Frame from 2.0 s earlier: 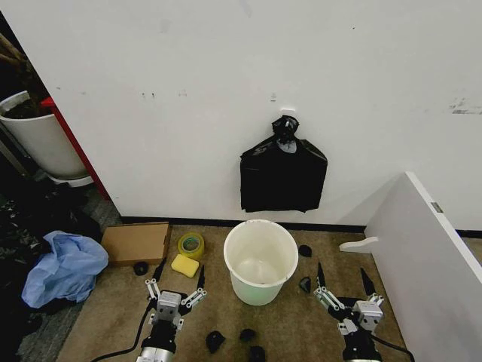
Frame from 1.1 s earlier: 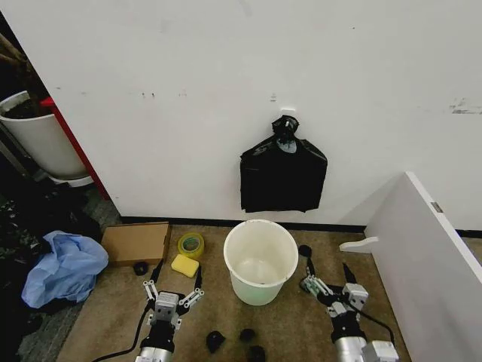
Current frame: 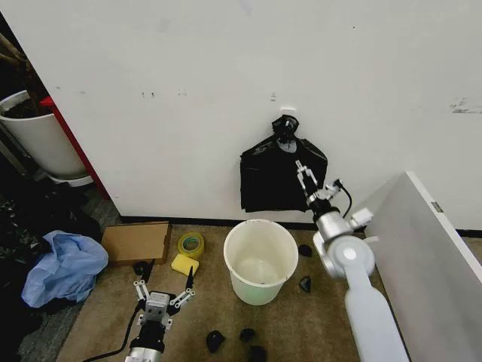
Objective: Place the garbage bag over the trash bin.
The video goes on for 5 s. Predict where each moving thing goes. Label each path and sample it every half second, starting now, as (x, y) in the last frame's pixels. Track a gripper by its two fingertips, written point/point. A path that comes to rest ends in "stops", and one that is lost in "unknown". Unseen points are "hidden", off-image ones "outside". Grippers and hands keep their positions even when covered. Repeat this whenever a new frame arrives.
black garbage bag: (283, 172) (283, 172) (283, 172) (281, 174) (280, 175) (278, 185) (281, 197) (277, 202) (275, 204) (271, 198) (272, 196)
robot's left gripper: (154, 263)/(190, 269) (157, 267)/(194, 273) (157, 266)/(194, 273) (160, 265)/(196, 271) (168, 261)/(203, 269) (166, 258)/(201, 265) (166, 258)/(202, 265) (169, 259)/(204, 267) (171, 255)/(206, 263) (198, 210)/(230, 224) (259, 171)/(286, 191)
robot's right gripper: (298, 169)/(293, 154) (286, 150)/(282, 138) (286, 142)/(285, 139) (284, 156)/(284, 156) (272, 206)/(272, 206) (268, 245)/(268, 245) (268, 265)/(268, 265) (269, 277)/(269, 277) (271, 271)/(271, 271) (276, 248)/(276, 248) (280, 245)/(280, 245)

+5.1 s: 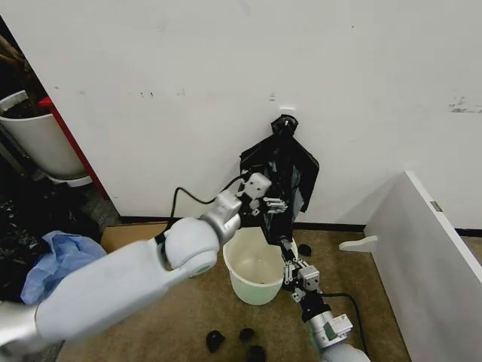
black garbage bag: (273, 196) (274, 196) (273, 196) (272, 195) (269, 192) (263, 189) (263, 190) (262, 191) (261, 202) (259, 214) (257, 227)
robot's left gripper: (265, 171)/(291, 192) (266, 186)/(287, 206) (275, 191)/(293, 209) (276, 197)/(283, 203) (267, 188)/(267, 188) (248, 180)/(248, 180) (249, 183)/(249, 183) (250, 186)/(251, 186) (248, 185)/(249, 185) (236, 184)/(236, 185) (223, 194)/(223, 194)
robot's right gripper: (281, 245)/(281, 245) (287, 242)/(287, 242) (286, 243)/(286, 243) (286, 243)/(286, 243) (286, 242)/(285, 242) (298, 236)/(282, 240) (300, 213)/(273, 218) (288, 204)/(275, 206) (280, 207)/(280, 207) (287, 202)/(287, 202) (281, 218)/(281, 218)

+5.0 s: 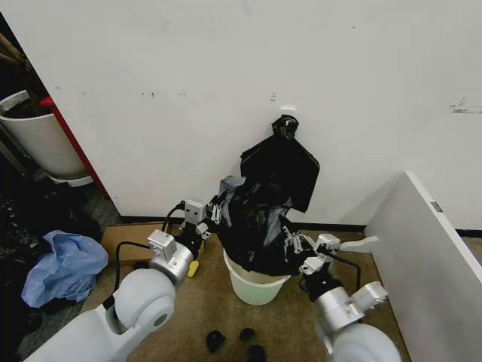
black garbage bag: (257, 227) (262, 235) (265, 243) (261, 256) (256, 266) (254, 271) (256, 271) (257, 271) (259, 270) (256, 274) (256, 273)
robot's left gripper: (223, 194)/(223, 194) (225, 202)/(225, 202) (237, 220)/(237, 221) (211, 250)/(211, 250) (206, 260)/(206, 260) (202, 263)/(203, 263) (190, 258)/(198, 260) (185, 260)/(209, 263) (199, 265)/(222, 273) (195, 268)/(213, 288) (180, 247)/(196, 264)
robot's right gripper: (281, 218)/(281, 218) (283, 225)/(283, 225) (295, 249)/(295, 249) (298, 274)/(298, 274) (299, 290)/(299, 290) (299, 291)/(299, 291) (304, 293)/(297, 293) (313, 294)/(289, 293) (317, 292)/(288, 291) (310, 278)/(281, 280) (306, 281)/(278, 282)

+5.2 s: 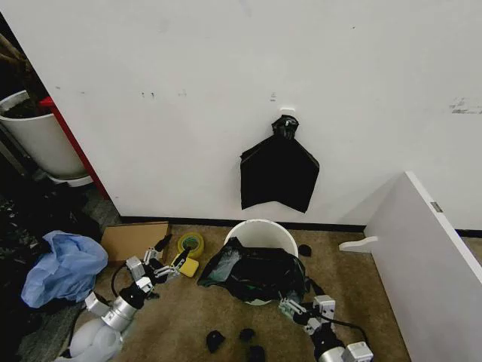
black garbage bag: (255, 272) (255, 272) (255, 272) (255, 272) (251, 270) (245, 268) (244, 262) (246, 252) (246, 252) (243, 257) (241, 261)
robot's left gripper: (171, 237)/(187, 249) (158, 229)/(183, 234) (159, 257)/(188, 260) (161, 268)/(191, 272) (164, 270)/(193, 273) (165, 271)/(194, 273) (166, 267)/(195, 269) (174, 257)/(204, 262) (182, 241)/(211, 247) (178, 242)/(205, 248) (202, 252)/(228, 259)
robot's right gripper: (308, 280)/(279, 282) (325, 249)/(299, 250) (313, 219)/(292, 223) (281, 217)/(266, 228) (272, 223)/(264, 230) (268, 227)/(268, 228) (290, 220)/(290, 220) (304, 237)/(303, 237) (295, 256)/(295, 255) (291, 259)/(290, 259) (303, 256)/(290, 252)

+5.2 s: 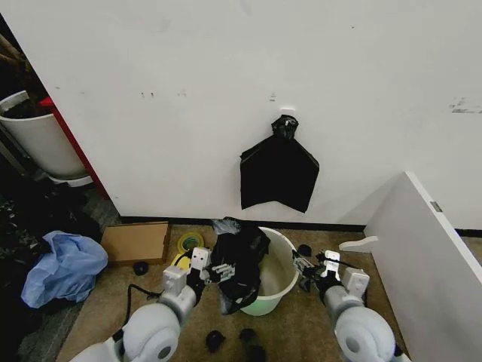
black garbage bag: (240, 263) (240, 263) (239, 263) (238, 263) (239, 262) (235, 245) (250, 243) (253, 247) (250, 247) (251, 251) (256, 244)
pale green plastic trash bin: (261, 271) (262, 271) (262, 271) (260, 270) (260, 267) (258, 245) (271, 245) (272, 250) (269, 249) (269, 254) (262, 251)
robot's left gripper: (209, 250)/(235, 257) (211, 244)/(232, 246) (221, 251)/(235, 250) (226, 258)/(232, 258) (229, 256)/(229, 256) (224, 234)/(224, 234) (244, 233)/(244, 233) (243, 236)/(243, 236) (238, 235)/(238, 235) (239, 241)/(239, 241) (232, 236)/(233, 236)
robot's right gripper: (314, 256)/(293, 252) (329, 260)/(302, 253) (331, 262)/(303, 254) (332, 264)/(304, 256) (330, 264)/(302, 257) (327, 239)/(295, 239) (297, 219)/(267, 231) (283, 224)/(256, 237) (268, 227)/(255, 233) (265, 225)/(265, 225) (288, 221)/(288, 221)

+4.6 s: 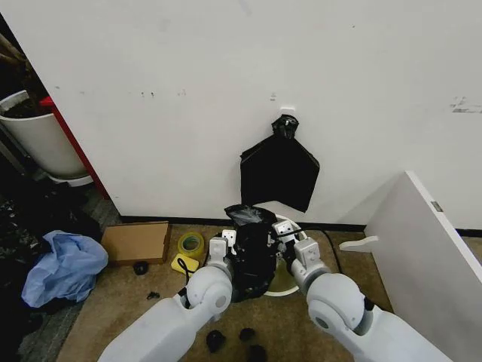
black garbage bag: (252, 252) (257, 242) (261, 238) (262, 239) (257, 243) (250, 244) (247, 242) (246, 237) (242, 233) (249, 232) (258, 231)
pale green plastic trash bin: (269, 255) (260, 250) (255, 253) (255, 260) (251, 257) (247, 257) (245, 252) (245, 244) (241, 238) (247, 237) (256, 235)
robot's left gripper: (238, 241)/(239, 241) (230, 235)/(230, 235) (224, 230)/(224, 230) (222, 235)/(223, 235) (217, 229)/(218, 229) (213, 225)/(213, 225) (212, 228)/(213, 228) (210, 231)/(210, 231) (203, 232)/(204, 232) (218, 228)/(218, 228) (226, 227)/(226, 227)
robot's right gripper: (267, 224)/(267, 224) (291, 220)/(291, 220) (302, 220)/(302, 220) (311, 224)/(311, 224) (306, 247)/(306, 247) (294, 263)/(294, 263) (294, 261)/(292, 261) (315, 250)/(298, 254) (311, 243)/(281, 253) (291, 245)/(263, 265) (285, 248)/(270, 262)

